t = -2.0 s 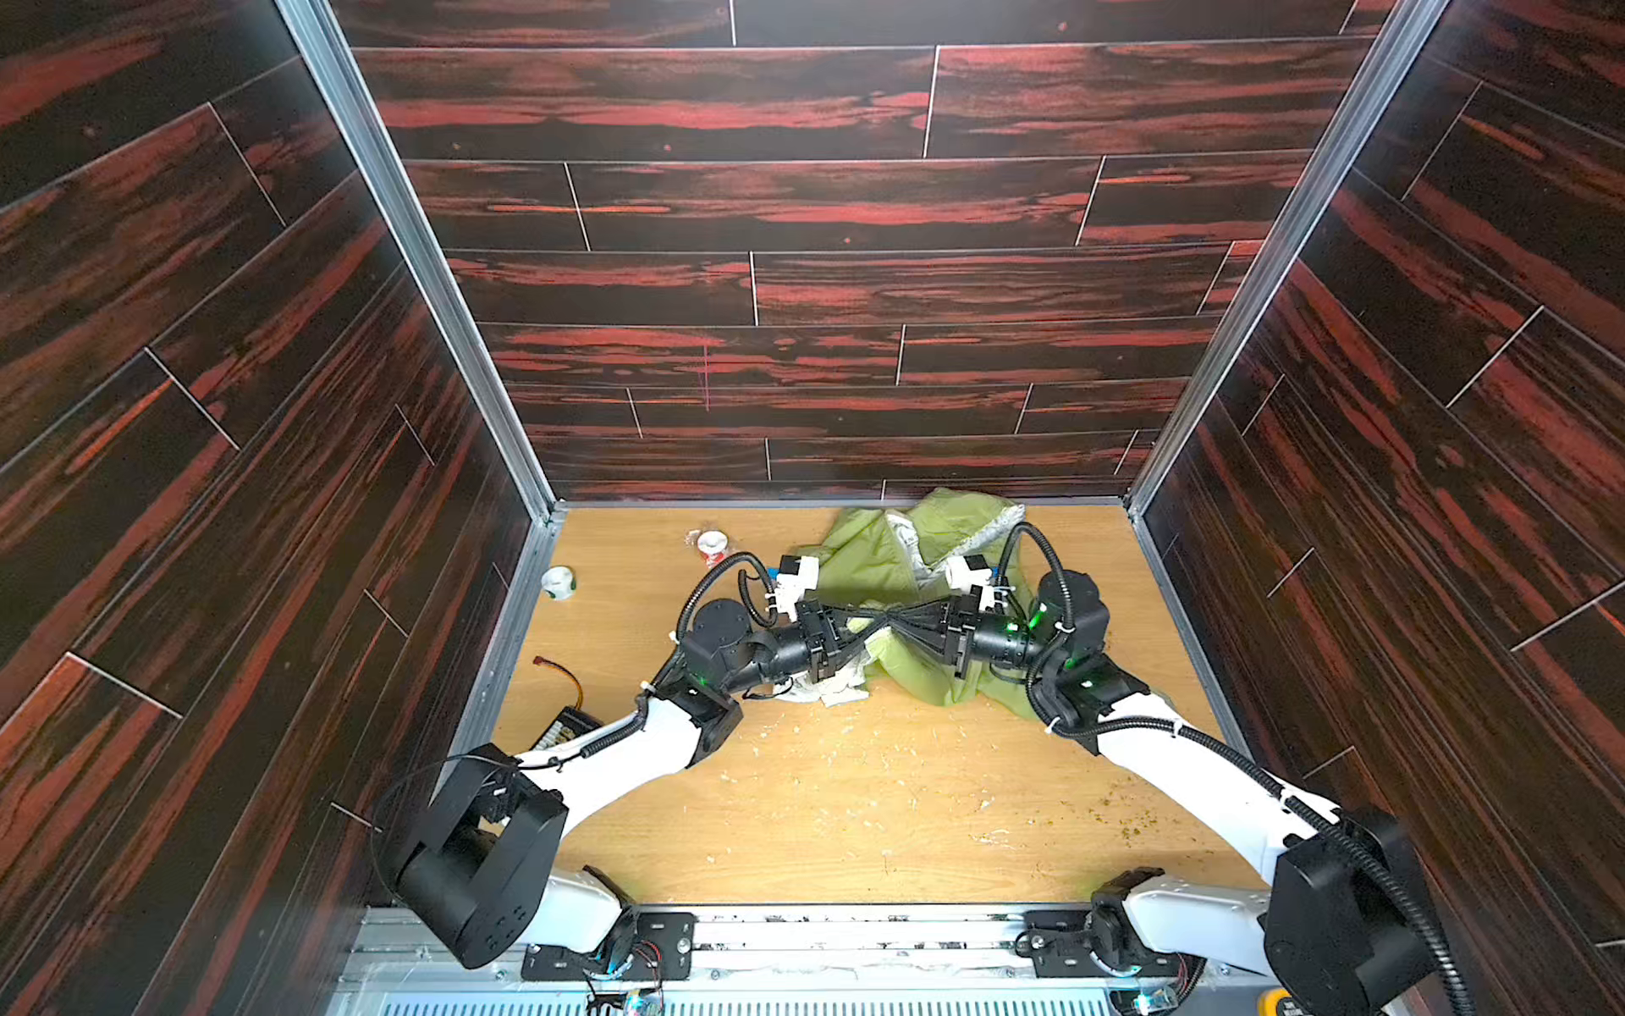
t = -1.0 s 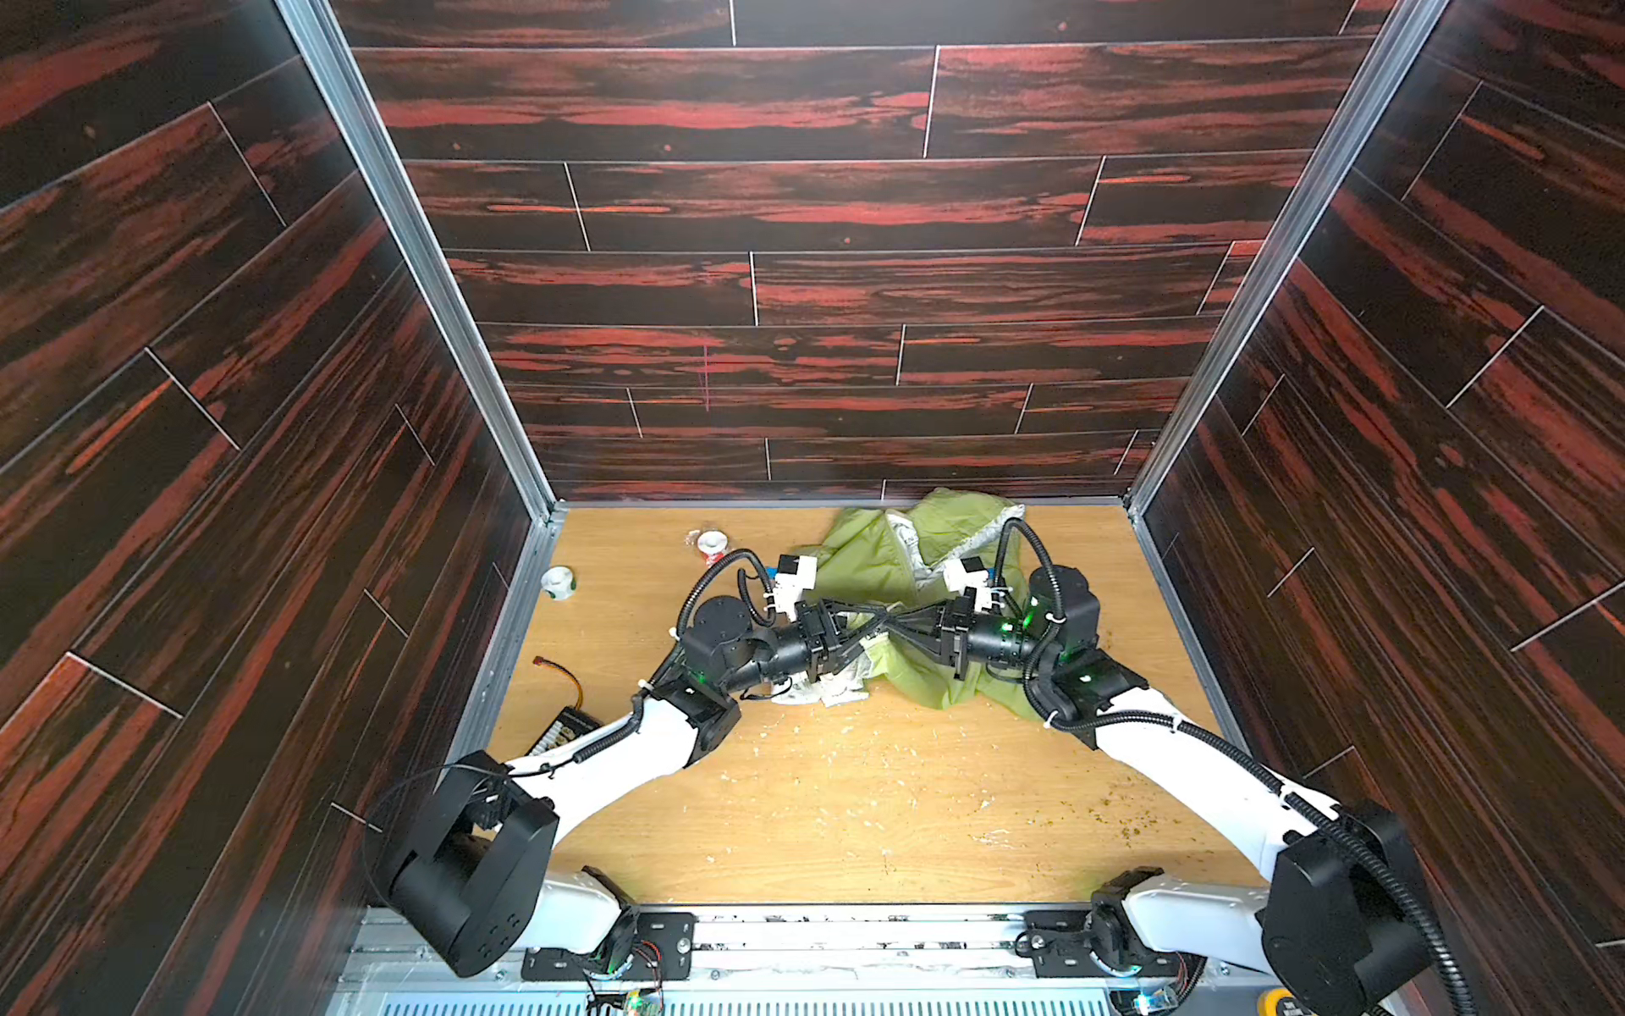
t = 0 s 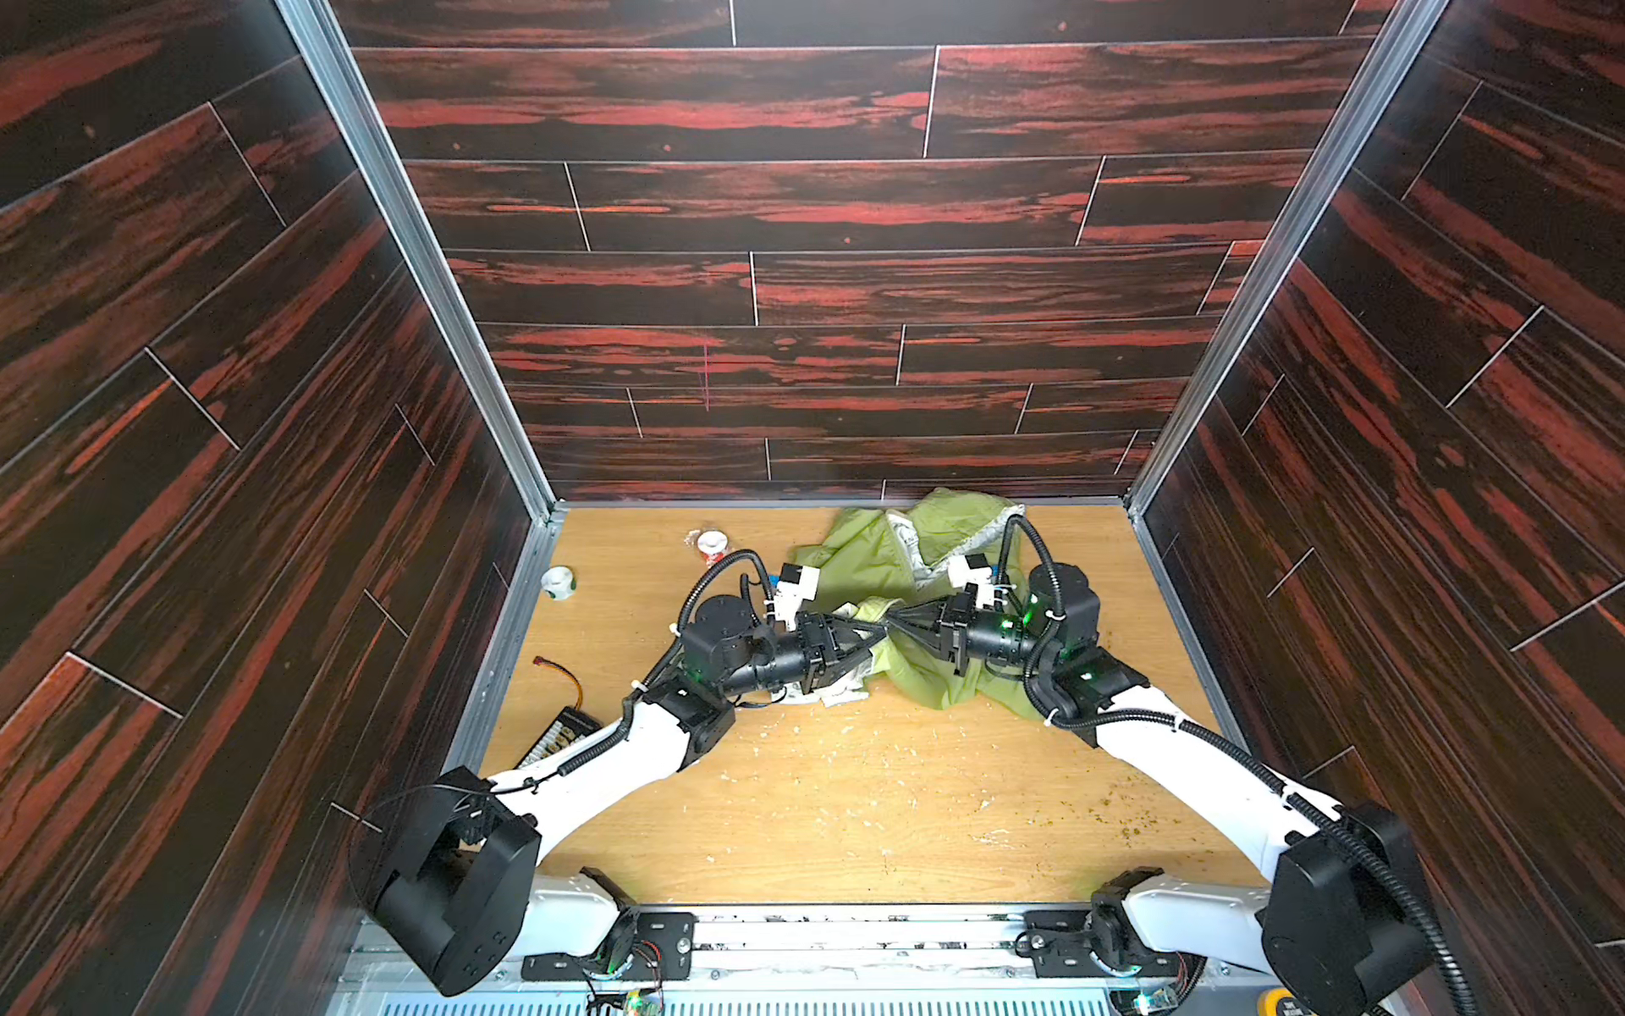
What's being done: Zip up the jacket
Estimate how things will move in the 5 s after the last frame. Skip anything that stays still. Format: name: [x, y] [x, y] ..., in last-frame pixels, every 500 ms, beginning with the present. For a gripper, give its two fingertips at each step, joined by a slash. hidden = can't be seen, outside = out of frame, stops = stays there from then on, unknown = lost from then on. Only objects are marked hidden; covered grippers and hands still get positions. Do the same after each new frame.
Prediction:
robot's left gripper: [880, 642]/[884, 633] [880, 643]/[884, 634] [882, 647]/[884, 644] [884, 644]/[884, 642] [884, 639]/[884, 638] [874, 642]/[880, 626] [880, 628]/[884, 615] [882, 624]/[883, 622] [872, 629]/[873, 627] [790, 631]/[792, 629] [729, 624]/[731, 622]
robot's right gripper: [886, 616]/[886, 616] [887, 616]/[887, 616] [887, 615]/[887, 616] [900, 611]/[900, 611] [902, 613]/[902, 613] [908, 611]/[908, 612] [908, 610]/[908, 611] [908, 609]/[908, 610] [912, 612]/[912, 612] [996, 574]/[1008, 608] [1021, 660]/[1044, 687]

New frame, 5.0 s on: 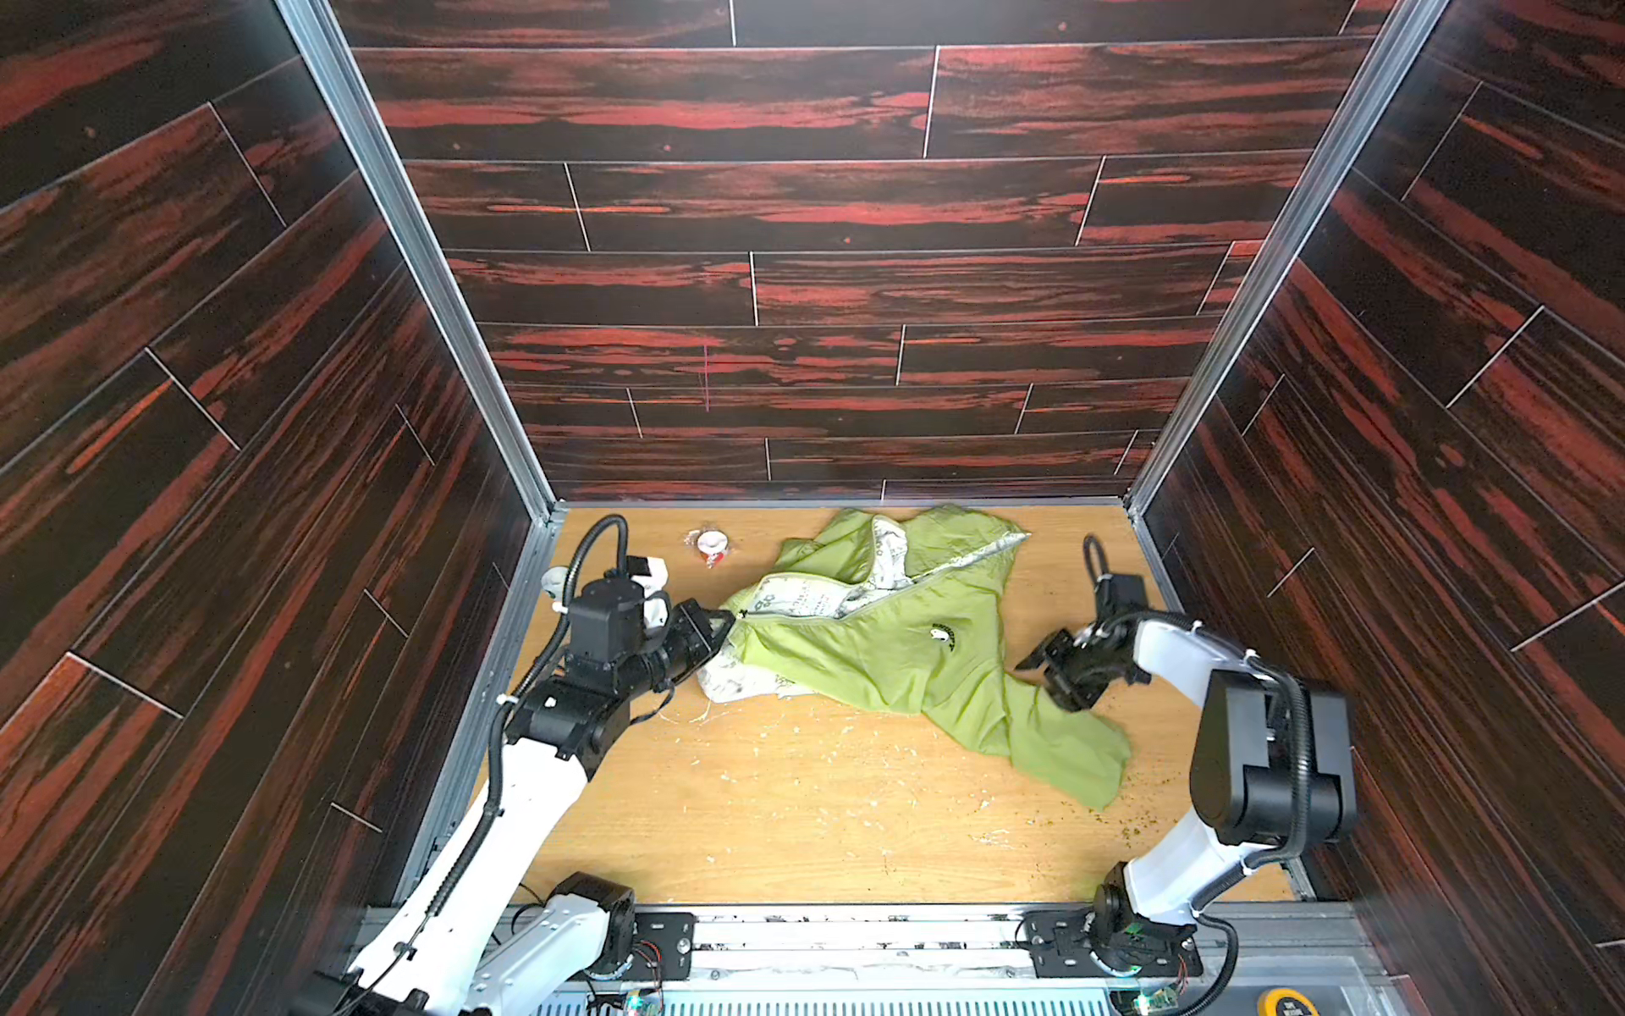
green jacket with white lining: [919, 635] [828, 612] [799, 608] [800, 610] [800, 610] [802, 608] [831, 576] [851, 506] [862, 554] [886, 629] [891, 632]
small white and red cup: [711, 546] hidden [668, 526] [668, 526] [668, 526] [668, 526] hidden [668, 526] stops
robot's left gripper: [728, 619]/[730, 617] [696, 543]/[698, 541] [695, 567]/[697, 565] [695, 579]/[698, 578] [697, 583]/[699, 581] [694, 585]/[697, 583] [646, 551]/[648, 548] [637, 405]/[640, 403] [706, 505]/[708, 503] [678, 676]/[681, 675] [673, 662]/[676, 660]
robot's right gripper: [1016, 668]/[1037, 696] [830, 634]/[841, 658] [949, 539]/[965, 572] [946, 525]/[966, 554] [938, 525]/[952, 551] [929, 515]/[929, 516] [1005, 426]/[1005, 426] [1067, 341]/[1067, 342] [1052, 467]/[1052, 468] [1074, 629]/[1095, 656] [927, 607]/[957, 615]

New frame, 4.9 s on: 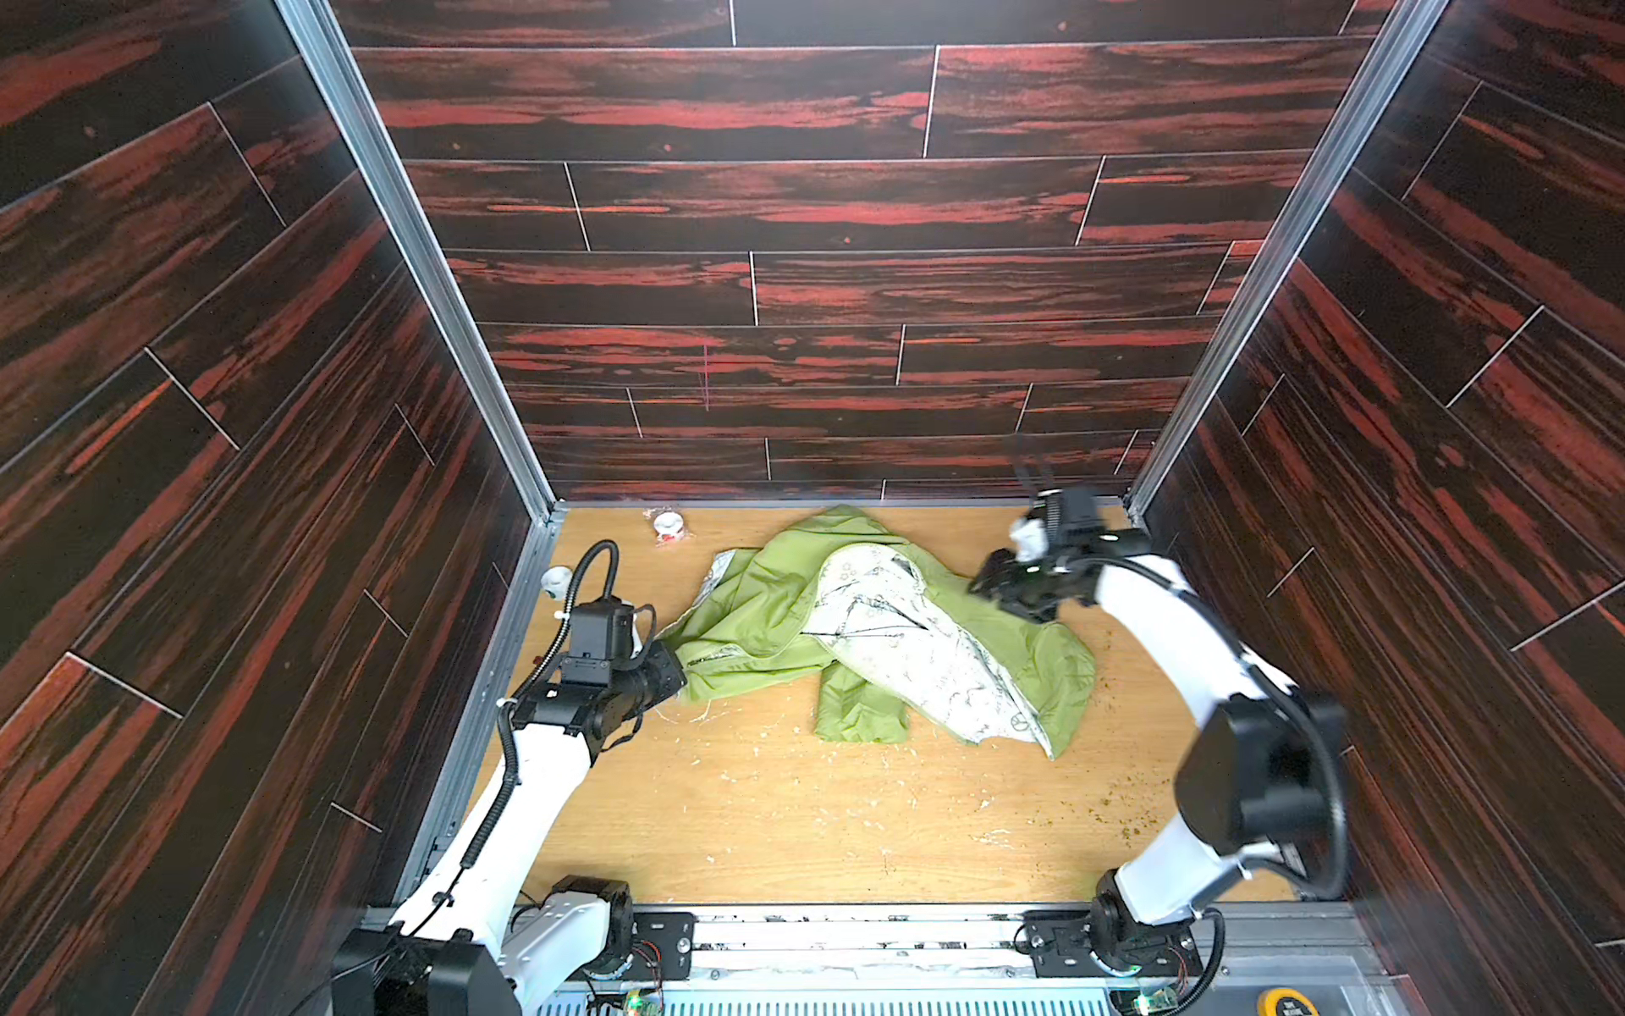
green jacket with white lining: [891, 632] [891, 632] [893, 636] [903, 660] [915, 708] [886, 716] [885, 697] [879, 630] stops
robot's left gripper: [674, 669]/[677, 667] [674, 661]/[677, 659] [670, 660]/[673, 658] [657, 634]/[660, 633] [656, 615]/[659, 613] [661, 599]/[664, 597] [653, 597]/[656, 595] [685, 639]/[688, 638] [738, 674]/[740, 672] stops
robot's right gripper: [969, 590]/[998, 605] [916, 586]/[943, 589] [926, 557]/[927, 557] [1007, 606]/[1008, 606] [1018, 722]/[1019, 722] [966, 835]/[968, 835] [962, 787]/[962, 788] [994, 629]/[995, 629] [1014, 580]/[1041, 604] [860, 627]/[889, 646] [780, 635]/[802, 665]

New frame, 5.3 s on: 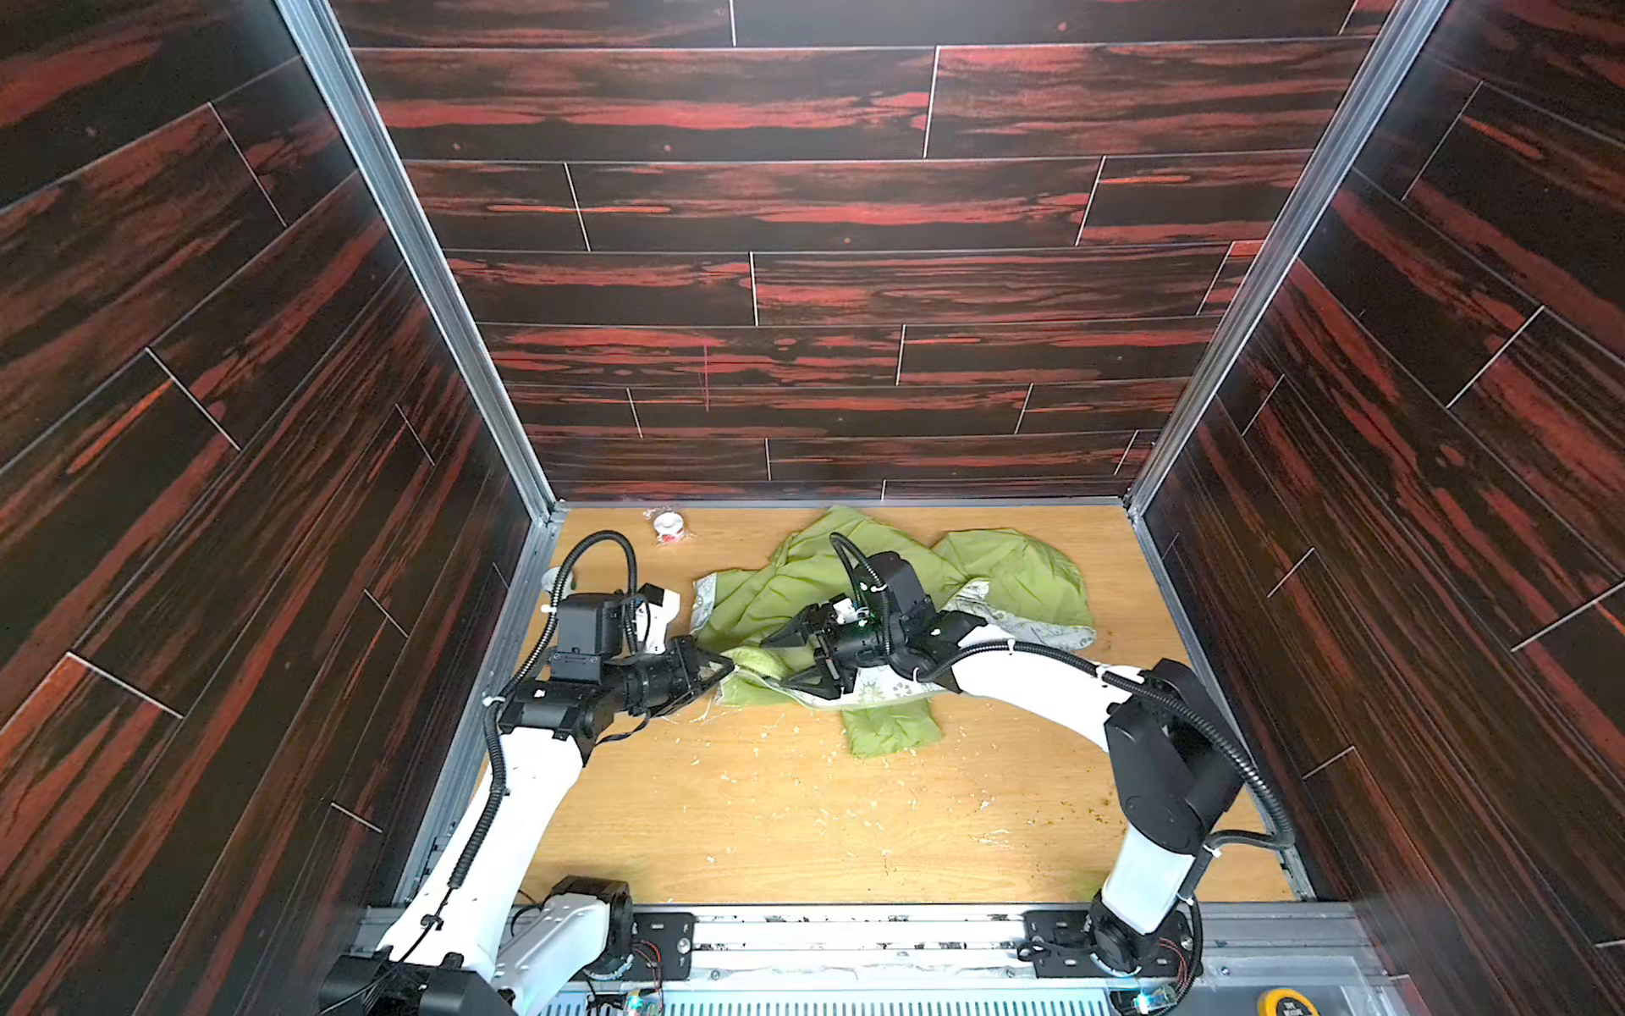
robot's left gripper: [729, 667]/[732, 666] [732, 665]/[734, 663] [732, 667]/[734, 665] [721, 681]/[739, 671] [727, 669]/[747, 661] [731, 671]/[751, 664] [727, 683]/[748, 676] [736, 669]/[741, 668] [765, 673]/[768, 672] [781, 671]/[783, 669] [785, 663]/[787, 661]
robot's right gripper: [762, 645]/[780, 682] [748, 645]/[764, 683] [756, 637]/[757, 641] [749, 631]/[750, 632] [747, 629]/[748, 630] [745, 628]/[746, 630] [745, 627]/[745, 628] [760, 650]/[763, 657] [831, 607]/[844, 625] [810, 629]/[815, 635] [791, 664]/[801, 673]

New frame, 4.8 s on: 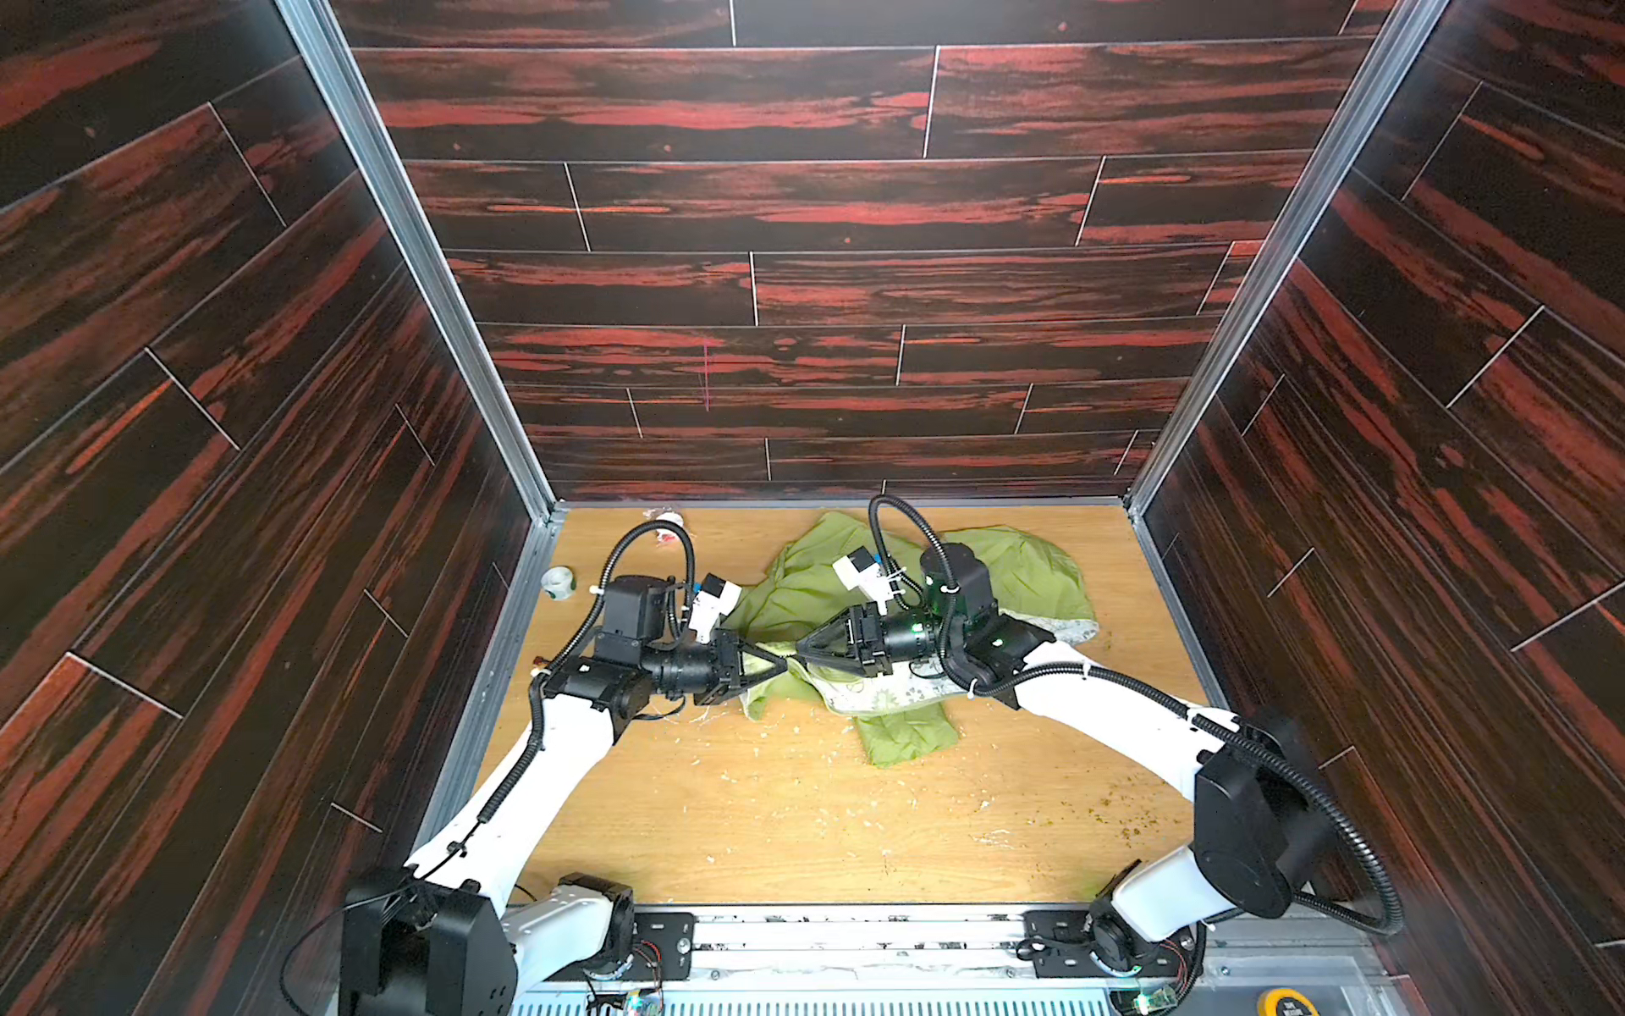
robot's right gripper: [797, 648]/[805, 656] [789, 660]/[799, 670] [791, 620]/[803, 632] [781, 621]/[792, 634] [777, 630]/[784, 643] [784, 647]/[789, 657] [779, 632]/[787, 646] [773, 624]/[777, 637] [781, 638]/[783, 648] [788, 641]/[788, 650] [796, 645]/[796, 654]

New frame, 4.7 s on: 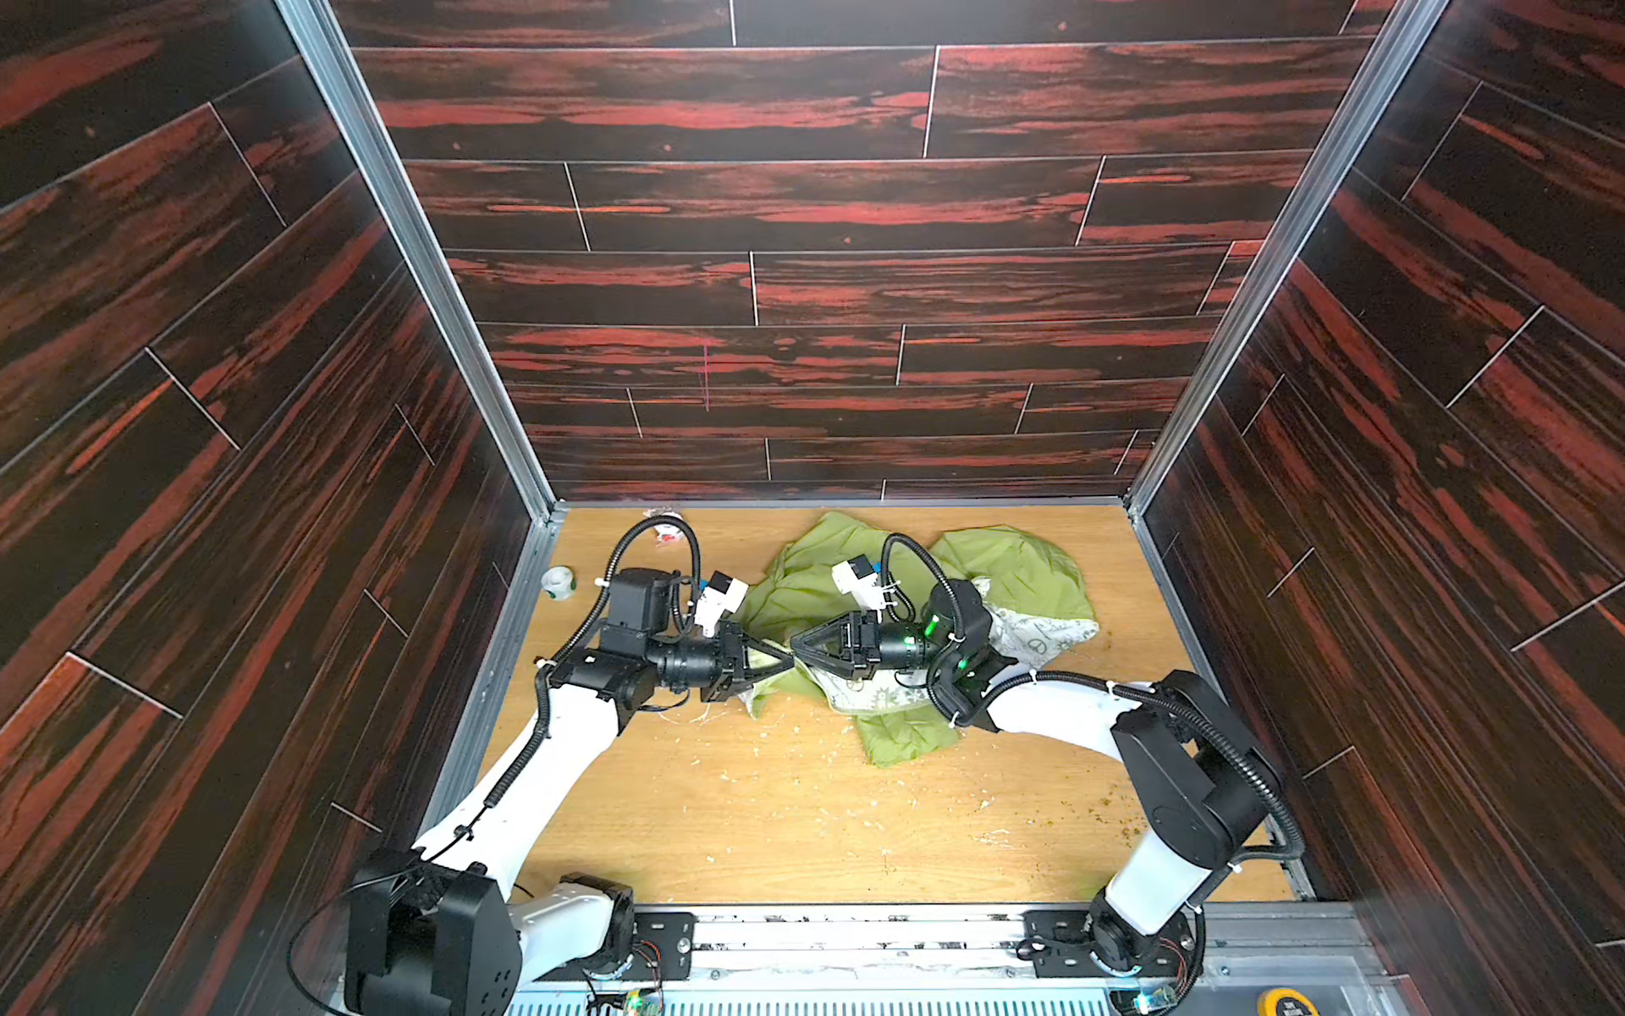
robot's right gripper: [791, 643]/[792, 652] [797, 642]/[797, 653] [782, 619]/[780, 632] [788, 623]/[781, 636] [803, 623]/[794, 634] [814, 631]/[807, 640] [819, 634]/[814, 646] [815, 653]/[826, 655] [805, 685]/[818, 680] [809, 680]/[826, 671] [791, 665]/[802, 654]

